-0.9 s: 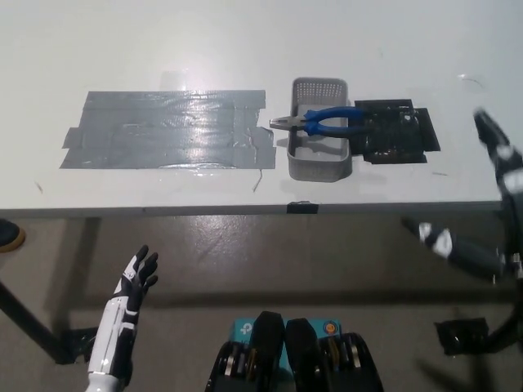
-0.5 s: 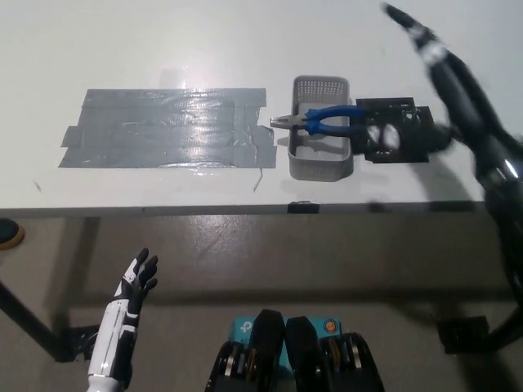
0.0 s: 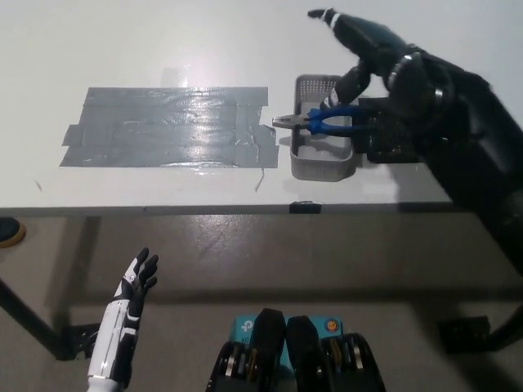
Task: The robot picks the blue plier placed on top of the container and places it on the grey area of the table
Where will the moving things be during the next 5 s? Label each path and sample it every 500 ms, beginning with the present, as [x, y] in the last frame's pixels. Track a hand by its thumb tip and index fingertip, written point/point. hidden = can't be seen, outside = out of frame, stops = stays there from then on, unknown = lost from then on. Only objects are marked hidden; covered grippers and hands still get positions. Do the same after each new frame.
blue-handled pliers: [321, 122] [321, 122] [321, 122] [321, 122] [322, 120] [323, 114] [329, 88] [306, 40] [221, 69] [185, 125] [211, 148]
left robot hand: [139, 292]/[145, 249] [141, 293]/[145, 249] [143, 294]/[146, 248] [144, 293]/[147, 247] [144, 292]/[146, 245] [144, 289]/[146, 243] [144, 287]/[146, 241] [144, 288]/[147, 241] [147, 288]/[149, 242] [151, 286]/[154, 240] [160, 279]/[163, 231]
right robot hand: [322, 107]/[310, 14] [312, 138]/[297, 60] [320, 153]/[311, 81] [330, 157]/[318, 92] [330, 153]/[317, 93] [327, 139]/[322, 93] [331, 111]/[330, 71] [310, 66]/[311, 23] [226, 92]/[218, 51] [190, 138]/[179, 108] [227, 127]/[219, 47]

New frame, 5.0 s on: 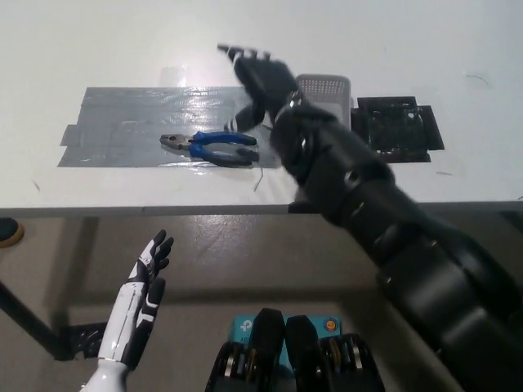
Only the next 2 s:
left robot hand: [160, 279]/[163, 231] [168, 277]/[168, 229] [168, 275]/[168, 231] [169, 265]/[168, 225] [142, 273]/[145, 233]
right robot hand: [227, 127]/[219, 47] [220, 8]/[237, 0] [296, 59]/[339, 0] [373, 208]/[428, 117] [376, 330]/[418, 247]

